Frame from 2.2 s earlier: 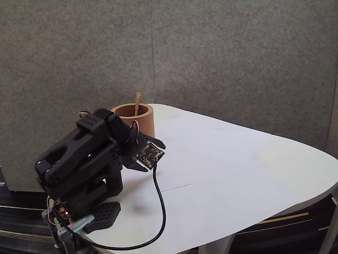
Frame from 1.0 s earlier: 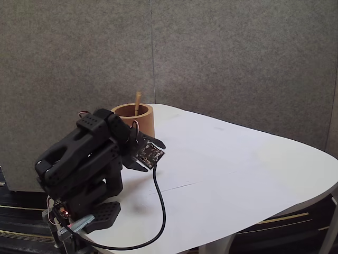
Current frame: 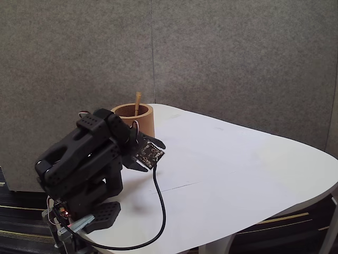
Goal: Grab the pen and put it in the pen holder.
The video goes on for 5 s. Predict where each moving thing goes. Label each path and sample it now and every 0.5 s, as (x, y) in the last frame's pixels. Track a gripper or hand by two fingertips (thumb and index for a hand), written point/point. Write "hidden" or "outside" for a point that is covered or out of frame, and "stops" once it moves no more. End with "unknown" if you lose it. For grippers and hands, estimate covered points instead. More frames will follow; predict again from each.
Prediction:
tan pen: (136, 121) (136, 121) (136, 121) (136, 121) (136, 121) (136, 121) (136, 121) (136, 121) (136, 121) (136, 121) (184, 94)
human hand: outside outside outside outside outside outside outside outside outside (72, 69)/(120, 82) (165, 70)/(183, 75)

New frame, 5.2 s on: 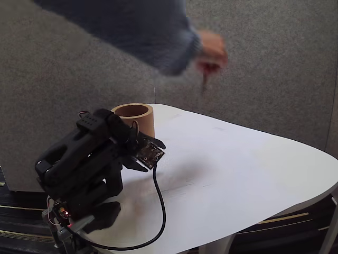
tan pen: (204, 84) (212, 175) stops
black robot gripper: (147, 171)/(165, 148) (147, 171)/(165, 148) (147, 171)/(165, 148) (147, 171)/(165, 148) (147, 171)/(165, 148) (147, 171)/(165, 148) (147, 171)/(165, 148) (147, 171)/(165, 148) (147, 171)/(165, 148) (147, 171)/(165, 149) (154, 144)/(170, 120)
human hand: (202, 71)/(209, 72) (210, 177)/(215, 176) (176, 41)/(185, 43) outside outside outside outside outside outside outside outside

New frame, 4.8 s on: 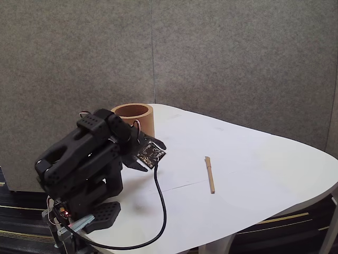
tan pen: (210, 175) (210, 175) (210, 175) (210, 175) (210, 175) (210, 175) (210, 175) (208, 175) (203, 176) (193, 160) (178, 119)
black robot gripper: (147, 171)/(165, 149) (165, 105)/(176, 77) (185, 137)/(207, 118) (192, 158)/(218, 147) (195, 172)/(224, 168) (196, 175)/(224, 172) (198, 178)/(225, 175) (199, 180)/(223, 178) (199, 181)/(211, 180) (193, 166)/(198, 164) (179, 124)/(183, 121)

